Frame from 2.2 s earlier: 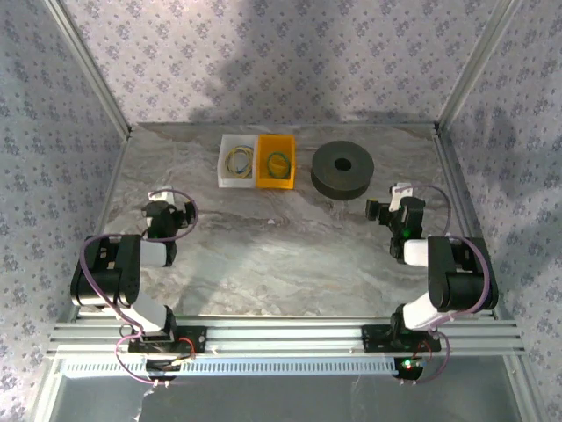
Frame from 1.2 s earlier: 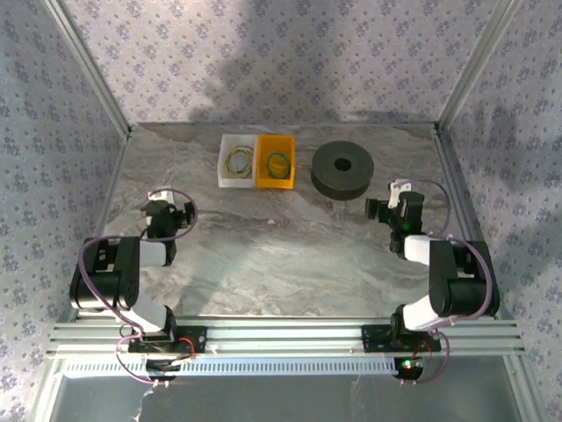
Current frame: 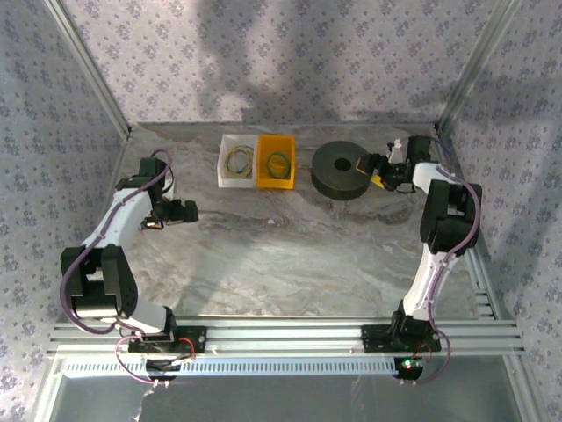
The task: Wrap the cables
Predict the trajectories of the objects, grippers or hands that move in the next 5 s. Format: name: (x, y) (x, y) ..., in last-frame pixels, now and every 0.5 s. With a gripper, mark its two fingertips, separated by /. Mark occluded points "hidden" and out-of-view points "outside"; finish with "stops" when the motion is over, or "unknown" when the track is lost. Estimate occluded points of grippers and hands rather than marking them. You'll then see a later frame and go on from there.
dark grey spool: (342, 170) (335, 177) (327, 185) (316, 197) (288, 226) (266, 249) stops
robot's right gripper: (357, 167)/(371, 178) (362, 168)/(364, 170) (371, 159)/(372, 159) (326, 191)/(326, 191) (300, 213)/(300, 214) (289, 229)/(290, 229) (292, 217)/(313, 213) (276, 162)/(294, 146) (274, 166)/(281, 157) (276, 164)/(283, 156) (277, 159)/(277, 158)

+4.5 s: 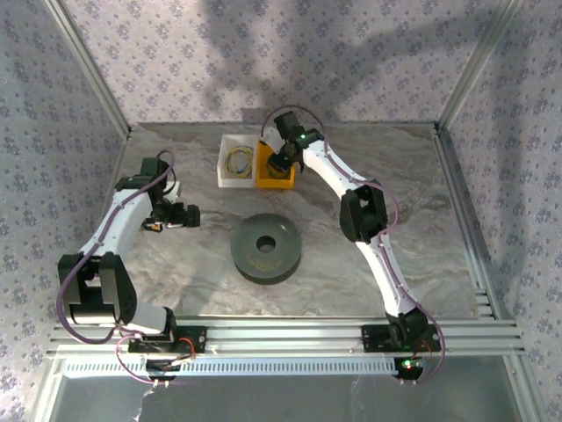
green cable: (278, 166) (276, 162) (273, 156) (272, 156) (278, 163) (285, 161) (287, 164) (288, 166) (288, 170) (285, 174) (283, 177)
robot's left gripper: (161, 226)/(193, 224) (162, 226)/(194, 224) (162, 226)/(194, 224) (163, 226)/(194, 225) (163, 228)/(194, 226) (163, 228)/(194, 226) (167, 224)/(198, 222) (207, 197)/(232, 197) (255, 181)/(263, 185) (268, 178)/(271, 184) (264, 173)/(266, 176)
robot's right gripper: (276, 164)/(283, 156) (277, 159)/(277, 158) (273, 148)/(273, 148) (273, 153)/(273, 153) (279, 159)/(279, 159) (292, 154)/(292, 154) (297, 167)/(298, 167) (303, 167)/(304, 167) (303, 167)/(303, 167) (300, 169)/(300, 169) (298, 171)/(298, 171)

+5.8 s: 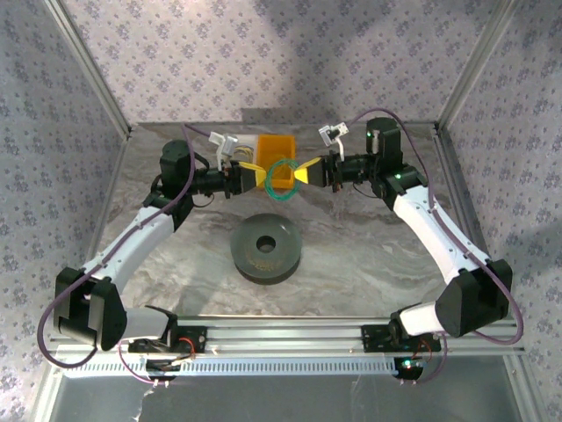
green cable: (282, 179) (286, 177) (306, 172) (301, 172) (293, 171) (285, 166) (271, 161) (263, 160) (250, 156) (234, 143) (270, 128)
robot's left gripper: (264, 172)/(266, 174) (265, 173)/(265, 173) (244, 168)/(244, 168) (270, 177)/(277, 187) (277, 173)/(280, 178) (271, 172)/(272, 172) (232, 169)/(233, 169) (226, 172)/(227, 172) (205, 159)/(205, 159) (208, 155)/(209, 155) (251, 142)/(251, 142)
robot's right gripper: (296, 174)/(296, 174) (296, 173)/(296, 173) (329, 162)/(329, 162) (311, 170)/(311, 170) (303, 169)/(303, 169) (313, 164)/(313, 164) (350, 157)/(350, 157) (358, 156)/(358, 156) (393, 154)/(393, 154) (363, 138)/(369, 141) (288, 150)/(307, 154)

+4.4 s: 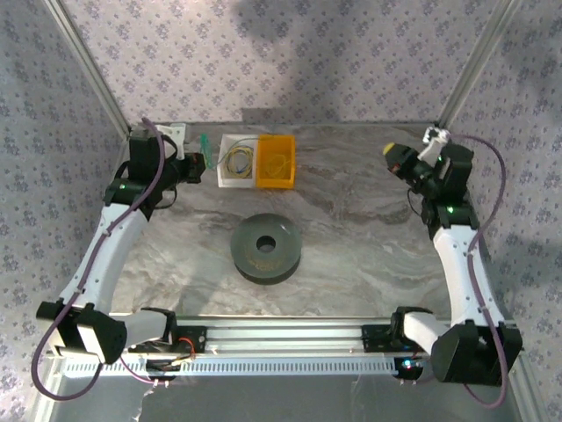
green cable: (227, 147) (264, 130) (291, 120) (296, 126) (302, 131) (301, 137) (298, 140) (298, 141) (302, 139) (307, 138) (310, 137)
robot's left gripper: (202, 159)/(203, 159) (244, 144)/(244, 144) (268, 139)/(269, 139) (273, 150)/(274, 150) (272, 150)/(275, 151) (248, 143)/(257, 148) (275, 164)/(279, 171) (279, 169)/(281, 171) (278, 168)/(278, 168) (264, 163)/(264, 163) (274, 161)/(283, 174)
robot's right gripper: (387, 148)/(387, 148) (296, 146)/(314, 149) (281, 142)/(297, 148) (294, 131)/(299, 134) (304, 129)/(304, 129) (309, 131)/(310, 131) (307, 132)/(307, 133) (305, 133)/(306, 133) (305, 134)/(305, 134) (318, 127)/(318, 127) (316, 130)/(317, 130)

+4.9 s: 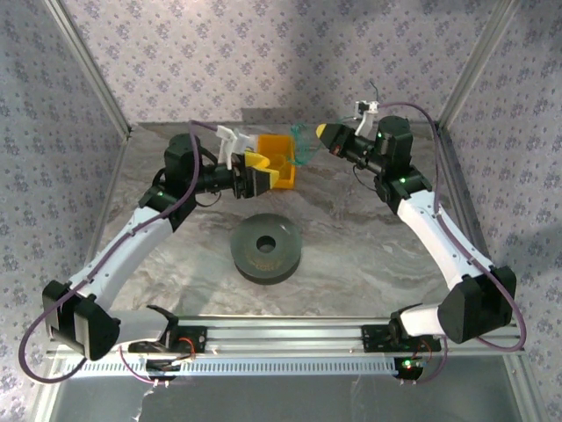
green cable: (311, 136) (308, 138) (306, 139) (304, 140) (310, 143) (298, 148) (270, 152) (241, 156) (254, 146) (257, 141) (255, 134)
robot's left gripper: (269, 163)/(278, 174) (279, 156)/(285, 164) (282, 157)/(287, 162) (284, 157)/(284, 157) (251, 153)/(252, 153) (206, 154)/(206, 154) (135, 154)/(135, 154) (143, 149)/(143, 149) (179, 139)/(180, 139) (179, 132)/(180, 132) (172, 129)/(173, 129)
robot's right gripper: (318, 129)/(318, 129) (314, 132)/(314, 132) (312, 133)/(313, 133) (314, 133)/(314, 133) (359, 129)/(359, 130) (412, 140)/(412, 140) (398, 153)/(399, 154) (378, 157)/(379, 157) (366, 142)/(377, 151) (362, 129)/(381, 142) (309, 138)/(326, 146)

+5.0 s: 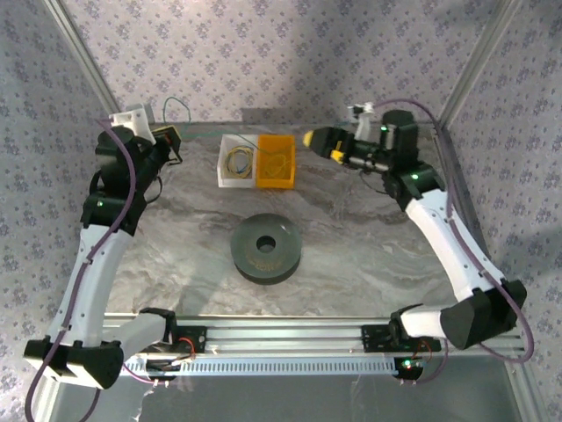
green cable: (255, 134) (228, 105) (228, 96) (229, 101) (234, 105) (275, 90) (283, 106) (272, 123) (273, 124) (275, 126) (278, 148)
robot's left gripper: (172, 129)/(173, 129) (164, 107)/(165, 107) (171, 100)/(172, 100) (180, 125)/(180, 125) (192, 129)/(192, 129) (195, 136)/(204, 137) (158, 113)/(193, 125) (222, 164)/(235, 174) (233, 176)/(236, 187) (238, 184)/(239, 184) (176, 151)/(177, 150)
robot's right gripper: (307, 138)/(324, 146) (243, 138)/(262, 144) (234, 102)/(251, 111) (244, 79)/(259, 89) (235, 85)/(242, 89) (248, 88)/(248, 88) (256, 125)/(256, 125) (254, 143)/(254, 143) (253, 145)/(253, 145) (254, 146)/(255, 146) (284, 158)/(285, 158)

